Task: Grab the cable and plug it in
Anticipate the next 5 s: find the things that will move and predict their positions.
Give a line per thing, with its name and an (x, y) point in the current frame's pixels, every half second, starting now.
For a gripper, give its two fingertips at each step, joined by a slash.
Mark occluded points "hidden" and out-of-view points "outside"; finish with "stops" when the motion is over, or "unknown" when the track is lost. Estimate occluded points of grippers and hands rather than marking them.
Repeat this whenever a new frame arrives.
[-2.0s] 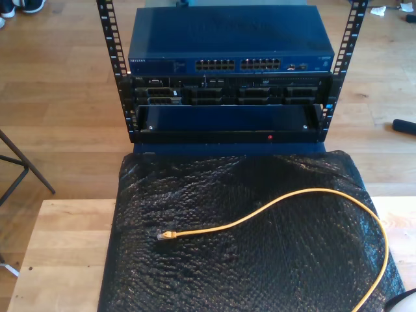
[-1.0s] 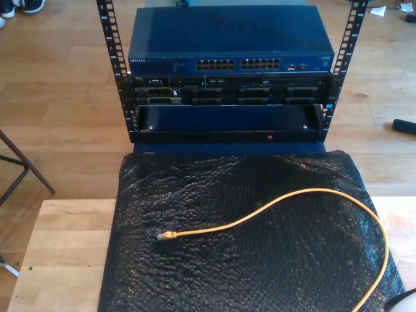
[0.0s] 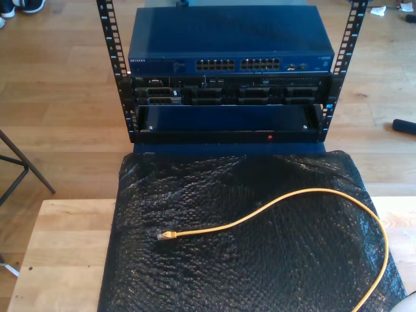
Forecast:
robot's left gripper: outside outside outside (35, 278)/outside (43, 268)/outside (51, 276)/outside stops
robot's right gripper: outside outside outside outside (404, 184)/(393, 145) (290, 187)/(281, 150) (205, 214)/(200, 179) (177, 242)/(174, 208) (177, 255)/(176, 221) (183, 243)/(183, 220) (181, 237)/(181, 220)

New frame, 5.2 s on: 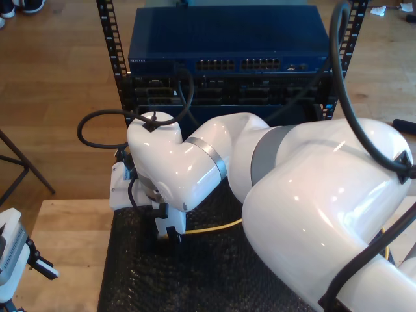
yellow ethernet cable: (298, 192) (306, 188) (331, 189) (345, 199) (335, 205) (333, 209) (333, 209) (333, 210) (332, 210) (332, 210) (330, 204)
robot's left gripper: (52, 277)/outside (52, 275)/outside (118, 239)/(105, 282) (189, 204)/(181, 244) (222, 169)/(216, 208) (239, 158)/(232, 196) (231, 160)/(226, 191) (228, 166)/(226, 183) (230, 166)/(229, 179) (231, 172)/(230, 177) (215, 159)/(214, 163)
robot's right gripper: (181, 236)/(180, 222) (177, 216)/(177, 211) (224, 192)/(224, 186) (271, 190)/(271, 184) (257, 191)/(257, 185) (254, 187)/(254, 182) (256, 182)/(257, 177) (256, 183)/(257, 178) (255, 184)/(256, 179) (255, 185)/(256, 179) (278, 178)/(281, 139)

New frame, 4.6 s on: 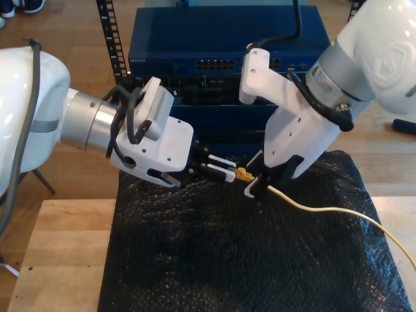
yellow ethernet cable: (332, 209) (329, 202) (332, 204) (328, 215) (313, 209) (308, 207) (307, 208) (305, 208) (306, 203) (308, 198) (317, 204)
robot's left gripper: (231, 173)/(230, 177) (211, 158)/(211, 161) (202, 150)/(201, 152) (201, 150)/(199, 151) (188, 134)/(184, 134) (184, 128)/(180, 129) (184, 129)/(179, 129) (183, 129)/(179, 129) (183, 130)/(179, 130) (185, 130)/(171, 130) (192, 119)/(159, 123)
robot's right gripper: (255, 187)/(257, 175) (275, 168)/(279, 129) (285, 159)/(279, 107) (240, 158)/(231, 97) (222, 158)/(212, 92) (212, 137)/(207, 88) (203, 137)/(200, 109) (203, 136)/(200, 112) (201, 132)/(199, 115) (200, 130)/(199, 122) (195, 147)/(195, 139)

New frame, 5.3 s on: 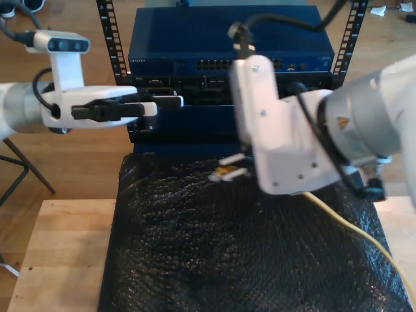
yellow ethernet cable: (332, 213) (355, 211) (367, 209) (372, 217) (372, 219) (370, 219) (360, 212) (354, 207) (356, 199) (358, 182) (359, 174)
robot's left gripper: (177, 107)/(152, 114) (145, 144)/(137, 161) (73, 193)/(63, 225) outside outside outside outside stops
robot's right gripper: (231, 177)/(230, 170) (291, 197)/(291, 191) (325, 211)/(325, 206) (339, 219)/(339, 214) (336, 225)/(336, 220) (336, 225)/(335, 220) (300, 192)/(299, 187) (290, 167)/(288, 162) (260, 145)/(258, 141) (276, 99)/(275, 94) (271, 79)/(270, 73)

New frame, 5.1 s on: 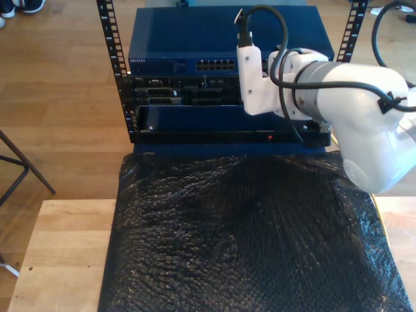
yellow ethernet cable: (359, 173) (358, 181) (356, 185) (360, 179) (367, 174) (366, 173) (364, 171) (360, 169) (355, 167) (353, 166) (351, 165)
robot's right gripper: (271, 78)/(270, 72) (266, 95)/(265, 90) (268, 107)/(268, 102) (272, 102)/(272, 98) (293, 90)/(294, 85) (293, 84)/(294, 80) (299, 78)/(300, 75) (297, 68)/(298, 64) (289, 76)/(290, 73) (286, 76)/(287, 73) (283, 76)/(284, 73)

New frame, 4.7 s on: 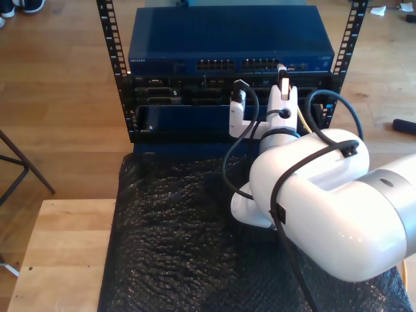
yellow ethernet cable: (352, 166) (350, 164) (348, 162) (348, 162) (348, 162) (348, 162) (348, 162) (348, 162) (346, 163) stops
robot's right gripper: (285, 77)/(285, 73) (283, 76)/(283, 73) (281, 73)/(281, 70) (280, 74)/(281, 70) (281, 72)/(281, 69) (281, 70)/(282, 67) (282, 71)/(283, 67) (280, 71)/(280, 68) (279, 69)/(280, 66) (278, 77)/(279, 70) (274, 97)/(275, 82)

